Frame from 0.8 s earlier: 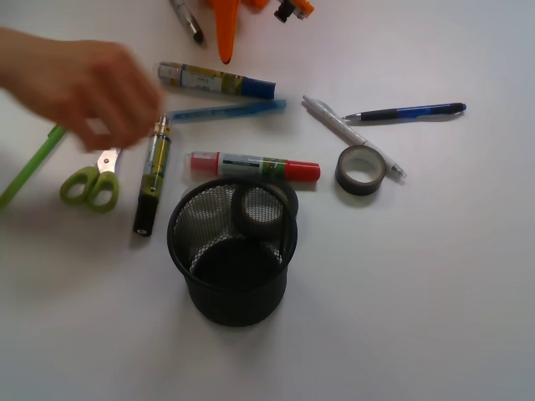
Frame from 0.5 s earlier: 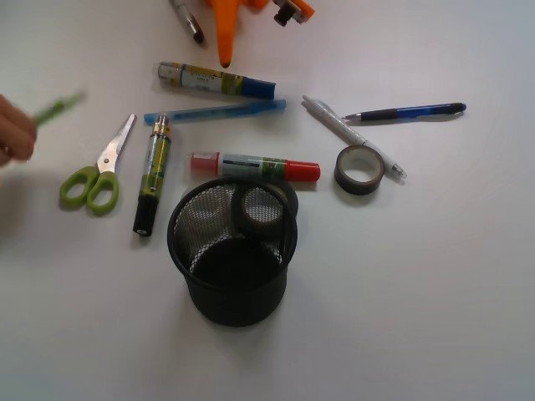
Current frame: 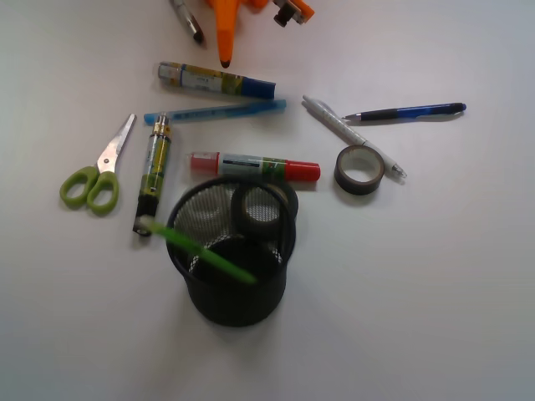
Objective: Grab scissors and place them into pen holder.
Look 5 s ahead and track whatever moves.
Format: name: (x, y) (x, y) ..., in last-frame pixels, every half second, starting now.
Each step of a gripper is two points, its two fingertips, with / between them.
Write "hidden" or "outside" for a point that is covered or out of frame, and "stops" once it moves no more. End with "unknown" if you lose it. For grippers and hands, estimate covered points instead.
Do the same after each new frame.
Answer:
green-handled scissors: (99, 173) (99, 173) (99, 173) (99, 173) (99, 173) (99, 173) (99, 173) (100, 172) (101, 169) (42, 99) (186, 16)
green pen: (197, 251) (213, 231) (216, 234) stops
orange robot gripper: (225, 67)/(226, 65) outside (117, 102)/(148, 99) (99, 134)/(132, 130) (76, 178)/(111, 174) (73, 186)/(107, 184) (76, 191)/(110, 189) (76, 188)/(111, 191) (84, 188)/(113, 191) (23, 99)/(59, 103) outside

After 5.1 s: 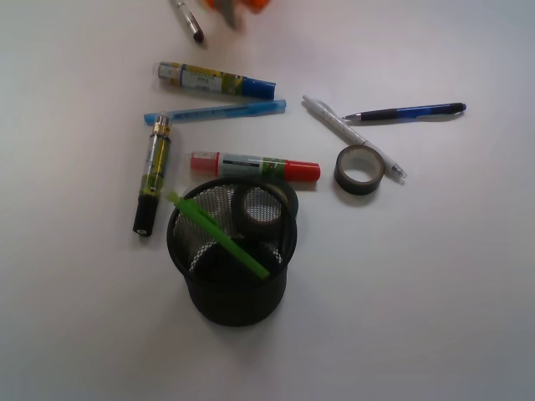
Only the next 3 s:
green-handled scissors: (226, 0) (273, 0) (235, 81) (210, 147) (225, 232) stops
green pen: (217, 236) (217, 236) (217, 236) (217, 236) (267, 236) stops
orange robot gripper: outside outside (198, 96)/(232, 94) (179, 121)/(227, 117) (130, 107)/(252, 114) (268, 13)/(261, 10) (248, 61)/(248, 58)

